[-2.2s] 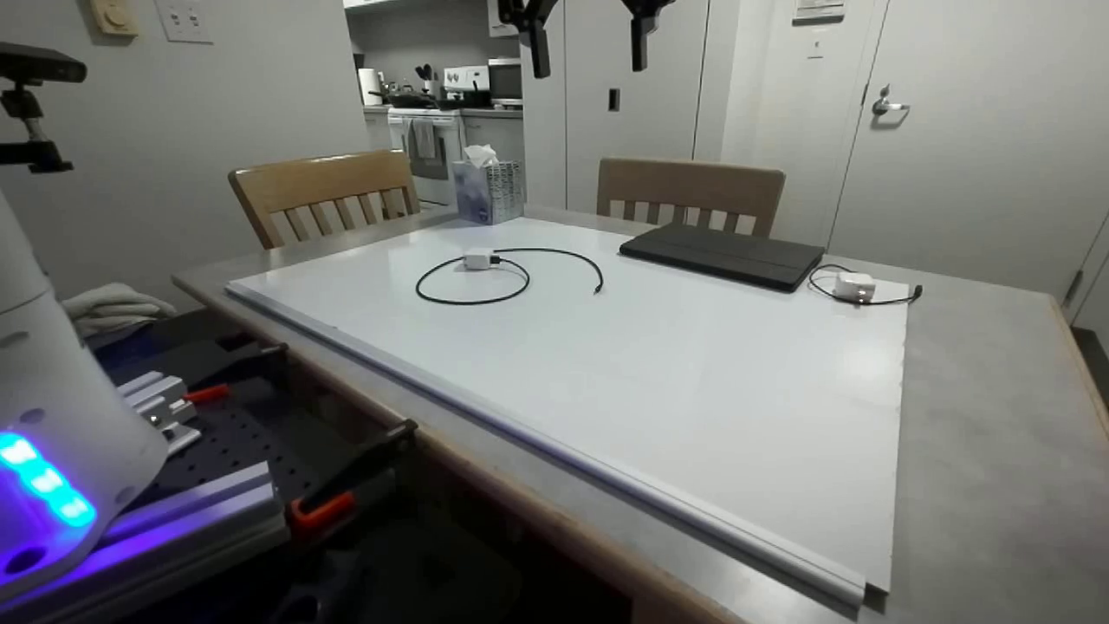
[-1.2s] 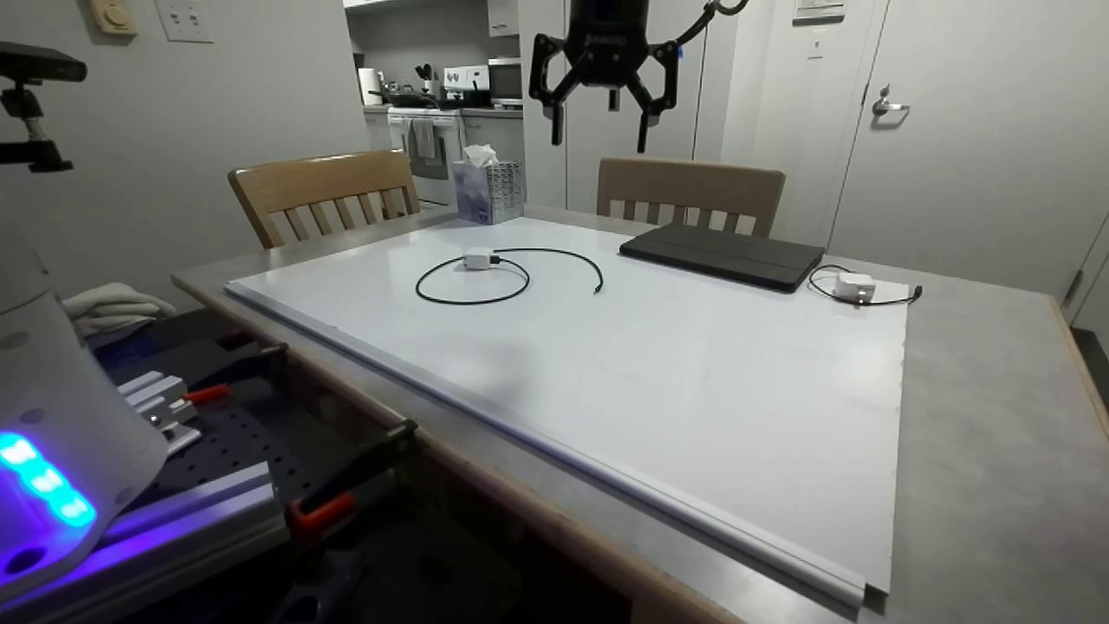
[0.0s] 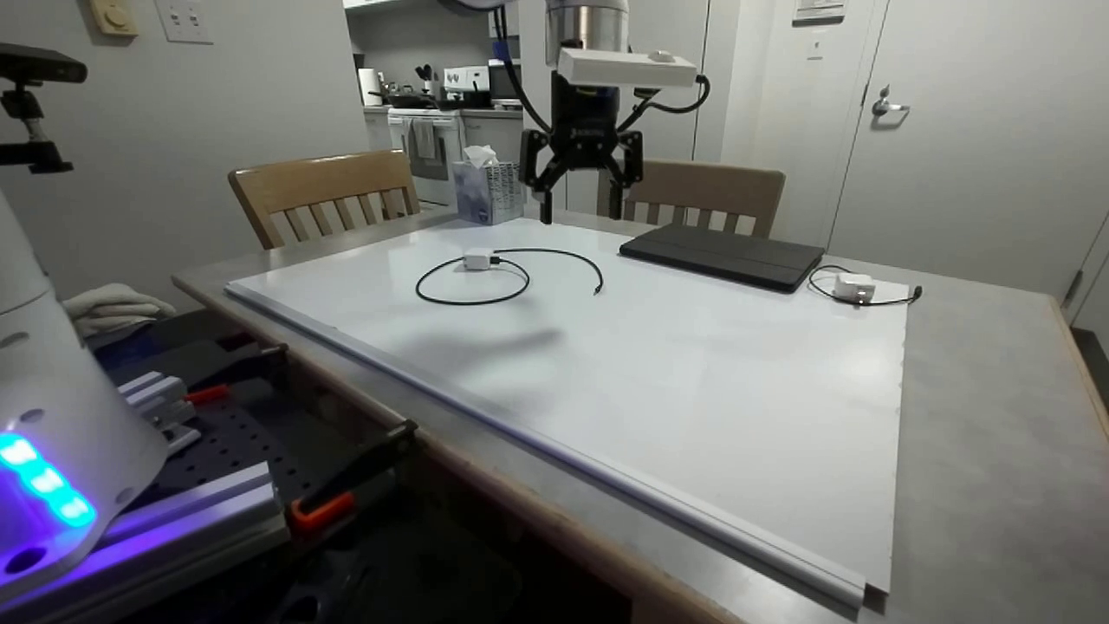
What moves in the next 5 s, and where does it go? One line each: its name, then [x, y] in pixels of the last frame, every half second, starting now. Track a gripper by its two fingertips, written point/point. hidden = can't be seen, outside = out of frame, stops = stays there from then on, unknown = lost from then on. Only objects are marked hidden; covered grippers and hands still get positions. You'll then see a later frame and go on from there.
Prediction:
gripper: [613, 216]/[551, 221] [617, 234]/[558, 241] [592, 253]/[541, 262] [570, 268]/[525, 281] [582, 247]/[535, 259] [601, 252]/[553, 262] [620, 263]/[569, 274] [622, 279]/[571, 288] [619, 284]/[568, 293] [615, 286]/[573, 293] [595, 288]/[580, 291]

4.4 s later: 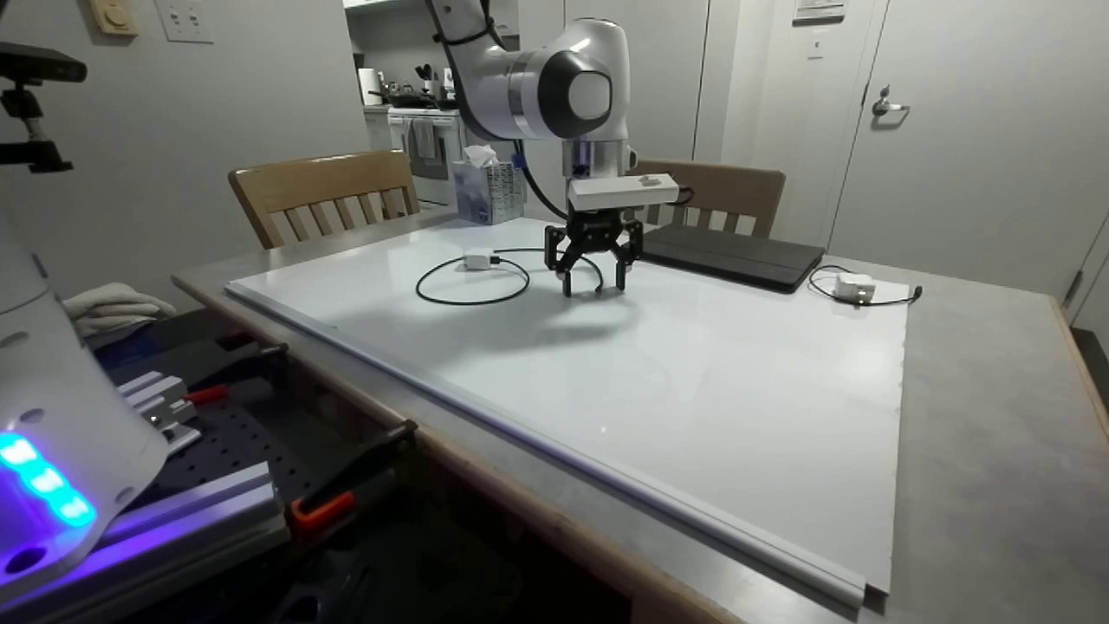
black charging cable: [504, 276] [504, 276] [497, 276] [482, 277] [468, 277] [466, 277] [452, 277] [451, 277] [440, 279] [431, 280] [424, 282]
gripper: [618, 286]/[570, 294] [600, 288]/[579, 291] [587, 289]/[583, 289] [564, 283]/[560, 284] [544, 278]/[541, 279] [544, 269]/[541, 270] [524, 259]/[522, 260] [527, 255]/[525, 256] [511, 245]/[510, 246] [497, 243]/[497, 245] [491, 244]/[491, 245]

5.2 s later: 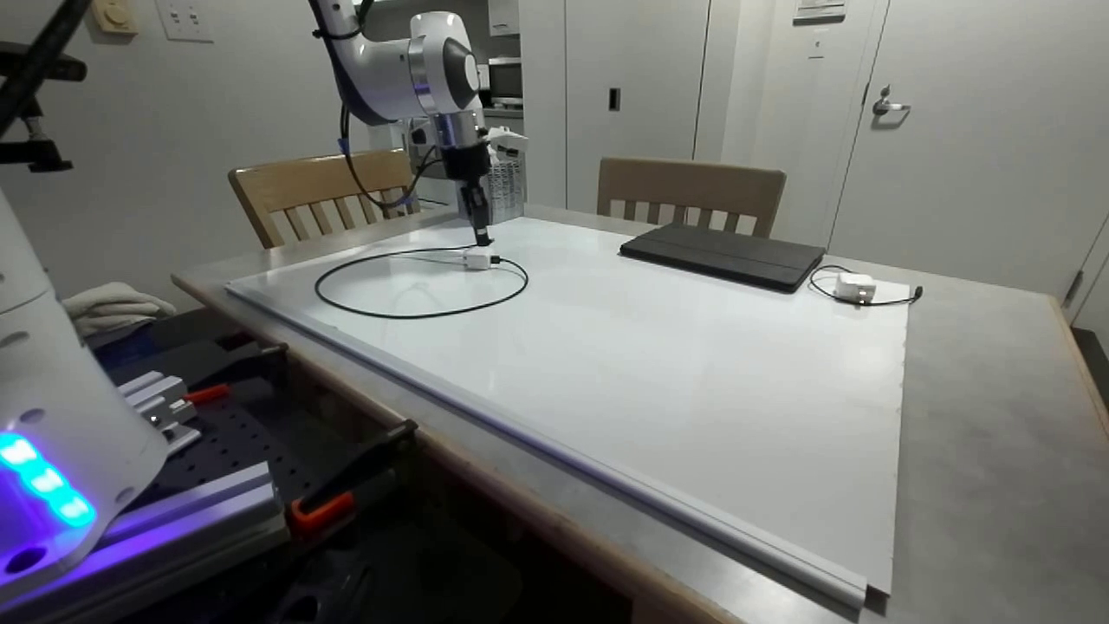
gripper: [482, 243]/[483, 244] [465, 238]/[467, 239] [459, 237]/[461, 238] [431, 241]/[433, 242] [419, 237]/[422, 238] [412, 236]/[415, 237] [407, 231]/[425, 234] [408, 225]/[443, 234] [420, 226]/[451, 236] [431, 229]/[454, 240] [427, 226]/[444, 236]

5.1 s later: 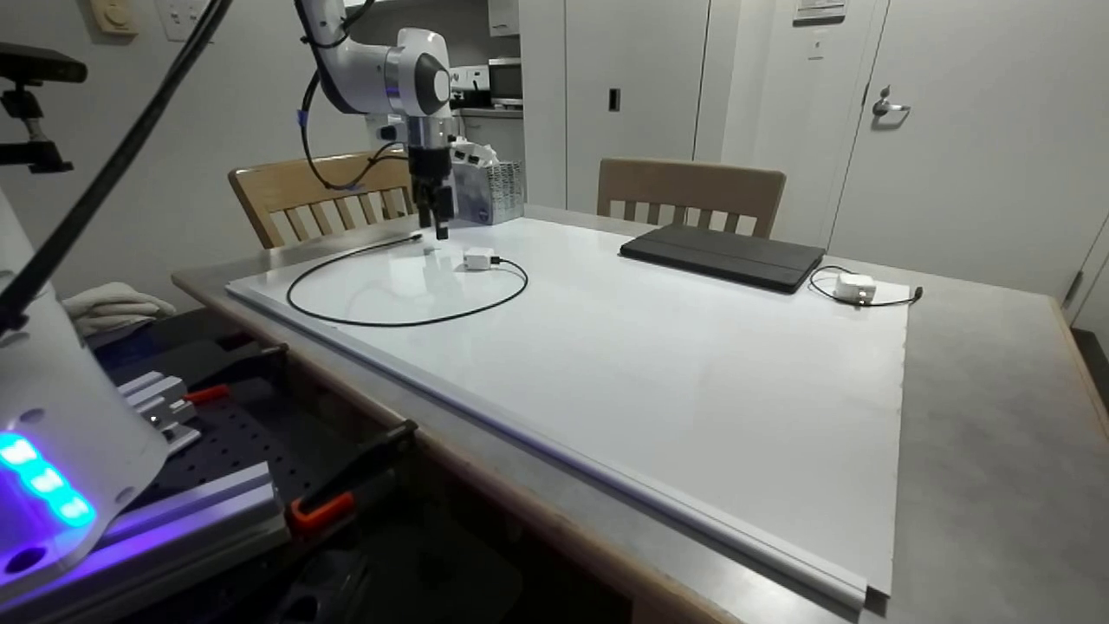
gripper: [426, 226]/[443, 237] [433, 230]/[436, 243] [445, 228]/[436, 241] [459, 227]/[438, 238] [455, 228]/[435, 239] [454, 232]/[433, 242] [446, 242]/[423, 252] [442, 247]/[420, 257] [459, 231]/[445, 245] [487, 229]/[474, 244] [487, 231]/[469, 240]

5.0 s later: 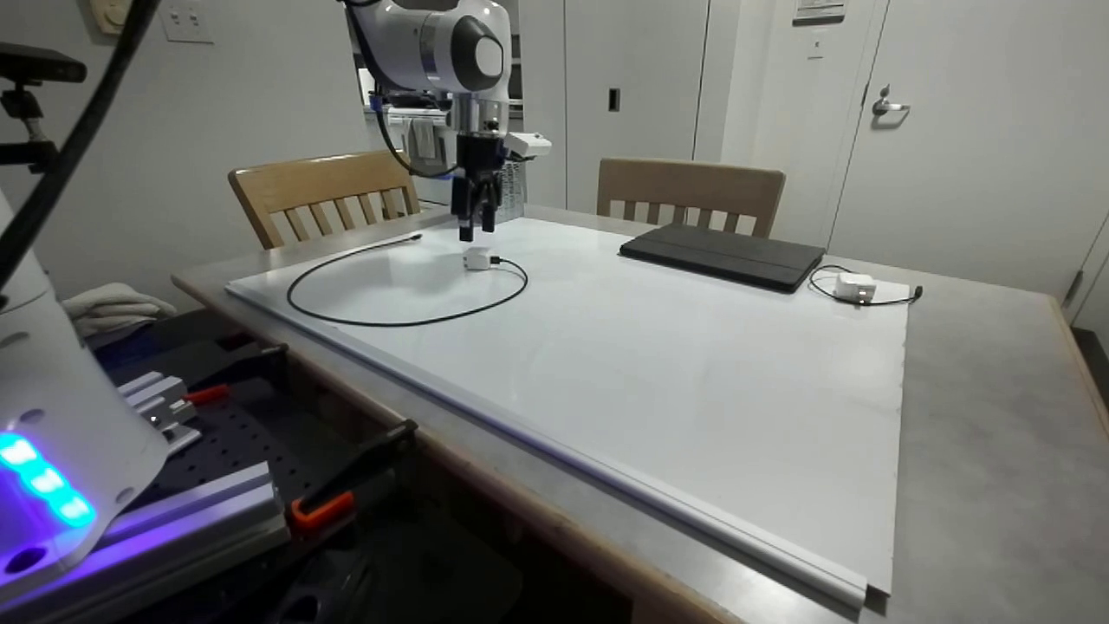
white power adapter: [478, 258] [478, 258] [478, 258] [478, 258] [478, 258] [479, 257] [480, 257] [482, 254] [482, 253] [491, 249] [523, 237]
gripper: [487, 231]/[469, 240] [504, 232]/[487, 239] [506, 239]/[489, 244] [506, 249]/[489, 255] [504, 254]/[487, 260] [497, 256]/[481, 262] [496, 256]/[485, 262] [494, 254]/[485, 262] [497, 249]/[485, 261] [497, 249]/[485, 261] [544, 232]/[528, 243]

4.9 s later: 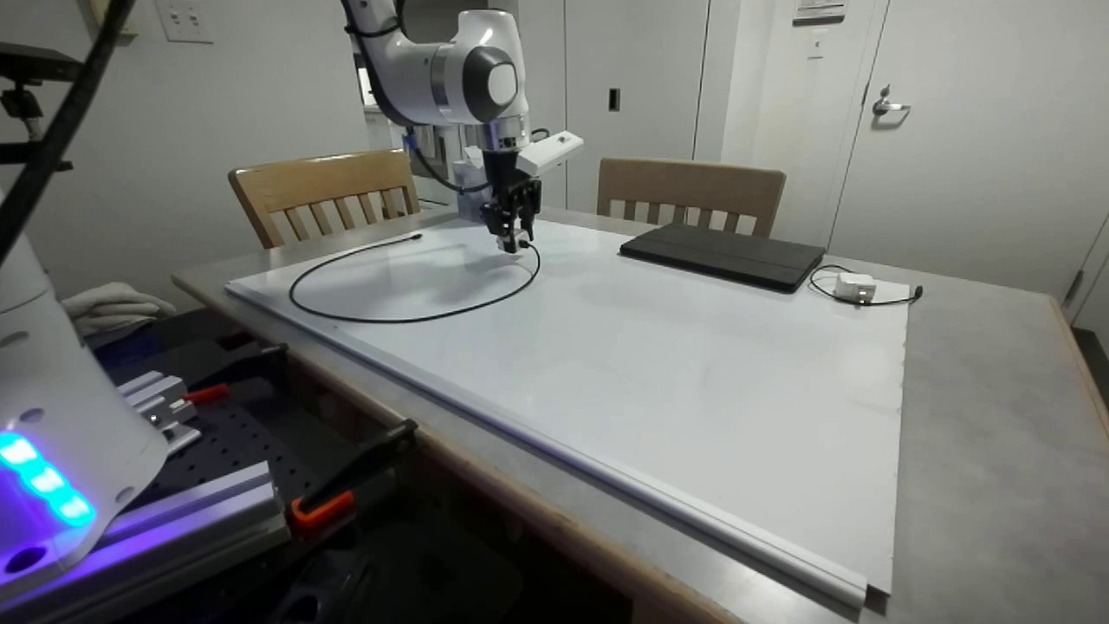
black charging cable: [412, 281] [426, 281] [428, 281] [432, 283] [443, 284] [459, 287] [465, 288] [483, 288] [514, 291] [543, 298] [560, 305]
white power adapter: [511, 241] [552, 229] [561, 229] [572, 233] [602, 240] [642, 251] [650, 255] [683, 259] [738, 274] [788, 302] [818, 324]
gripper: [527, 239]/[512, 250] [565, 229]/[546, 240] [581, 234]/[557, 243] [585, 236]/[561, 245] [614, 243]/[586, 248] [669, 267]/[639, 269] [662, 264]/[632, 266] [691, 268]/[663, 265] [749, 285]/[722, 278] [793, 317]/[765, 306] [823, 343]/[796, 326]

